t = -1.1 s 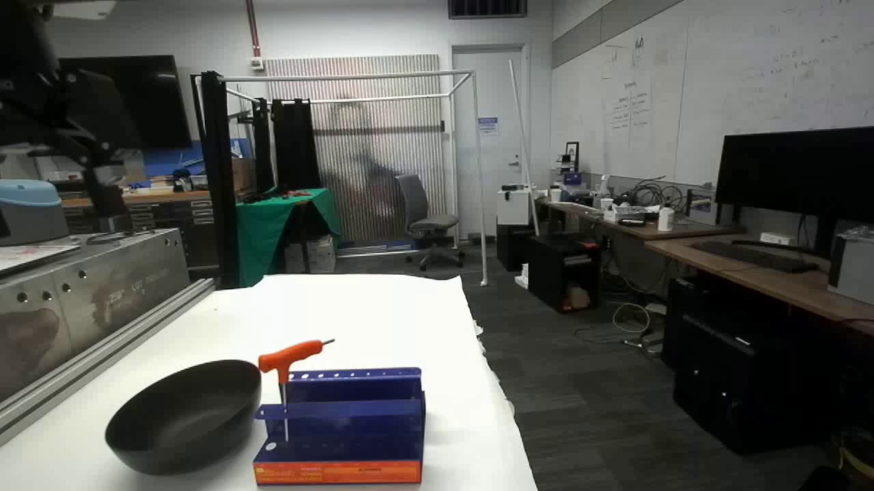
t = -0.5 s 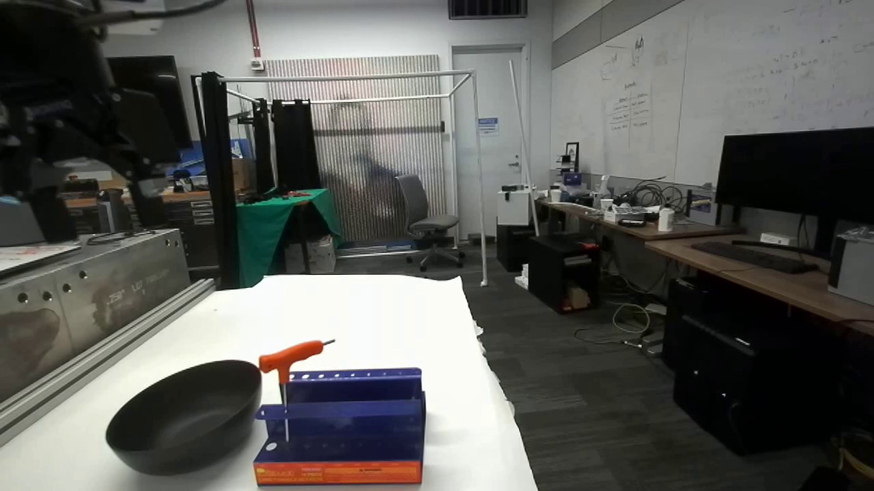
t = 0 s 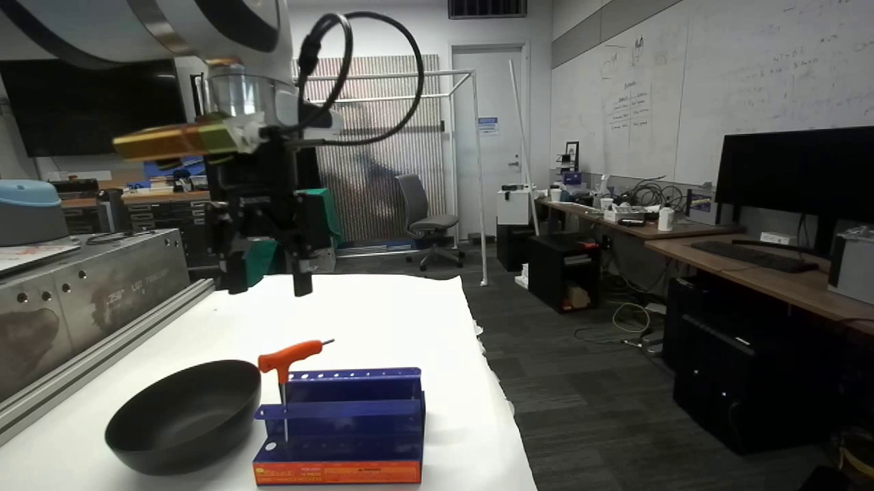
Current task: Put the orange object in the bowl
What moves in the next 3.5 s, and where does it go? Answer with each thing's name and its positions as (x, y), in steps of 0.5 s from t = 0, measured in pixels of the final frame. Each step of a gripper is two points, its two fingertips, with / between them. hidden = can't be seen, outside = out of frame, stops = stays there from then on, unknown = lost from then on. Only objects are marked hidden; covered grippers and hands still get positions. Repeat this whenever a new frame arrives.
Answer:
orange T-handle hex key: (288, 368) (288, 368) (281, 377) (251, 353) (199, 287) (160, 272) (180, 345) (190, 374)
gripper: (301, 295)/(240, 293) (337, 335)/(281, 330) (314, 367)/(286, 363) (282, 369)/(267, 367) (234, 279)/(216, 278) (167, 248)/(149, 242) (196, 336)/(180, 330) (208, 374)/(177, 362)

